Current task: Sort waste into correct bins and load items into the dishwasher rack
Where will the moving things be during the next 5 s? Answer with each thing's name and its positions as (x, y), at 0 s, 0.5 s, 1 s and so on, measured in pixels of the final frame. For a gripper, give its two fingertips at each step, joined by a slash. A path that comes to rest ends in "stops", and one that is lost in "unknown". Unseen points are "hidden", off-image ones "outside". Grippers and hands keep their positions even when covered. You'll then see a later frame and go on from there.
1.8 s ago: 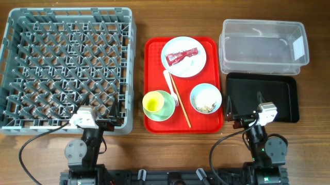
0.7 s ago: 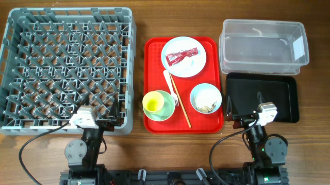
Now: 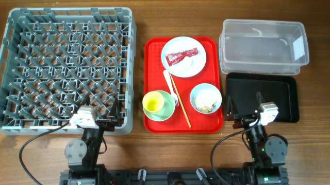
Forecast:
crumpled white napkin: (186, 62) (186, 62) (186, 62) (186, 62) (186, 62) (186, 62) hidden hidden hidden (232, 43) hidden
robot's left gripper: (90, 97)/(116, 99) (89, 95)/(115, 94) (90, 86)/(114, 81) (91, 86)/(115, 80) (91, 88)/(116, 82) stops
robot's right gripper: (230, 96)/(256, 93) (229, 90)/(254, 89) (220, 61)/(244, 61) (214, 61)/(237, 61) (193, 50)/(219, 47) (176, 49)/(199, 49) (175, 63)/(191, 65) (180, 66)/(187, 68) (195, 54)/(196, 54) (236, 35)/(246, 41) (209, 24)/(230, 36)

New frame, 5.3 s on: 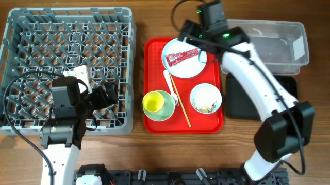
red wrapper: (181, 56) (181, 56) (182, 57) (185, 59) (202, 49) (231, 47) (237, 50) stops
light blue bowl: (206, 98) (206, 98) (206, 98) (206, 98) (206, 98) (206, 98) (206, 98) (206, 98) (206, 98) (210, 96) (220, 92)
rice and food scraps: (206, 101) (206, 101) (206, 101) (206, 101) (206, 101) (206, 101) (206, 101) (206, 101) (206, 101) (210, 100) (220, 96)
robot's right gripper: (181, 32)/(205, 42) (176, 48)/(196, 59) (178, 52)/(194, 61) (186, 60)/(187, 60) (215, 35)/(215, 35) (234, 29)/(254, 46) (233, 55)/(257, 63) (192, 94)/(211, 91) (185, 103)/(196, 101) (189, 105)/(192, 105) (191, 102)/(192, 102)

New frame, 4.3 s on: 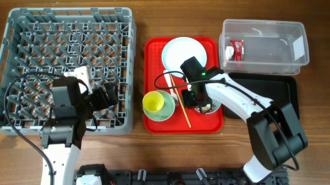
light blue bowl: (206, 98) (216, 94) (226, 90) (235, 87) (241, 87) (246, 81) (257, 77) (261, 78) (245, 82) (210, 55) (184, 54)
rice and food scraps: (206, 101) (216, 97) (226, 93) (236, 90) (244, 93) (246, 97) (249, 95) stops
robot's right gripper: (188, 105)/(193, 105) (191, 104)/(191, 104) (198, 90)/(198, 90) (225, 78)/(226, 78) (235, 79)/(235, 79) (250, 71)/(249, 71) (268, 66)/(268, 66) (266, 69)/(265, 70) (252, 75)/(252, 75) (202, 53)/(203, 53) (176, 62)/(176, 62)

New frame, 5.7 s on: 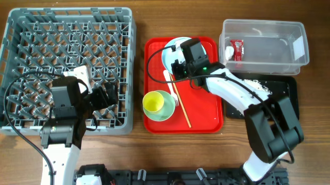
yellow cup: (153, 102) (153, 102) (153, 102) (154, 102) (168, 86) (174, 69) (173, 66) (172, 67) (171, 68) (170, 69) (162, 66)
robot's left gripper: (92, 91)/(116, 85) (92, 91)/(116, 85) (92, 91)/(116, 85) (92, 91)/(116, 85) (93, 91)/(117, 85) (118, 73)/(134, 69) (152, 63)/(158, 68) (165, 63)/(170, 74) (170, 67)/(173, 75) (170, 67)/(172, 73) (165, 68)/(168, 73)
robot's right gripper: (176, 65)/(176, 65) (168, 69)/(190, 63) (159, 79)/(176, 74) (159, 101)/(167, 99) (173, 93)/(173, 93) (191, 65)/(191, 65) (173, 66)/(173, 66) (172, 69)/(172, 69) stops

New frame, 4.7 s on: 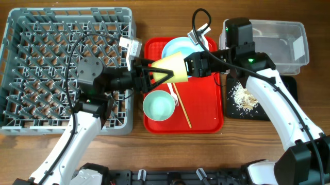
yellow cup: (170, 68) (156, 65) (125, 73) (93, 84) (82, 91) stops
robot's left gripper: (169, 67)/(171, 73) (156, 66)/(160, 70) (118, 78)/(126, 73) (72, 89)/(85, 80) (74, 97)/(87, 89) (69, 97)/(92, 82) (108, 70)/(134, 65) (160, 95)/(181, 101) (172, 112)/(174, 113) (177, 98)/(177, 98) (138, 50)/(138, 50)
robot's right gripper: (172, 70)/(172, 69) (175, 65)/(176, 66) (201, 75)/(205, 76) (211, 71)/(217, 71) (211, 71)/(217, 72) (210, 72)/(219, 72) (212, 70)/(237, 76) (226, 68)/(250, 78) stops

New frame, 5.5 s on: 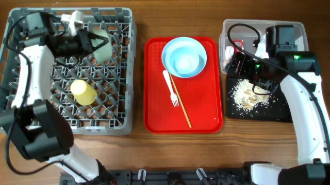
light blue bowl: (184, 57) (184, 57) (184, 57) (184, 57) (184, 57) (184, 57) (184, 57) (184, 57) (183, 58) (176, 57) hidden
green bowl: (102, 46) (98, 42) (94, 41) (90, 40) (84, 47) (81, 51) stops
robot's left gripper: (108, 40)/(108, 40) (103, 36)/(103, 36) (95, 36)/(95, 36) (93, 38)/(93, 38) (76, 57)/(79, 48) (72, 44)/(86, 36) (155, 39)/(178, 48) (189, 53)/(208, 64) (186, 69)/(190, 71) (187, 63)/(187, 63) (155, 29)/(155, 29)
robot's right gripper: (226, 68)/(250, 79) (226, 68)/(250, 79) (226, 70)/(250, 80) (226, 70)/(250, 81) (226, 71)/(250, 81) (232, 71)/(256, 83) (249, 71)/(272, 87) stops

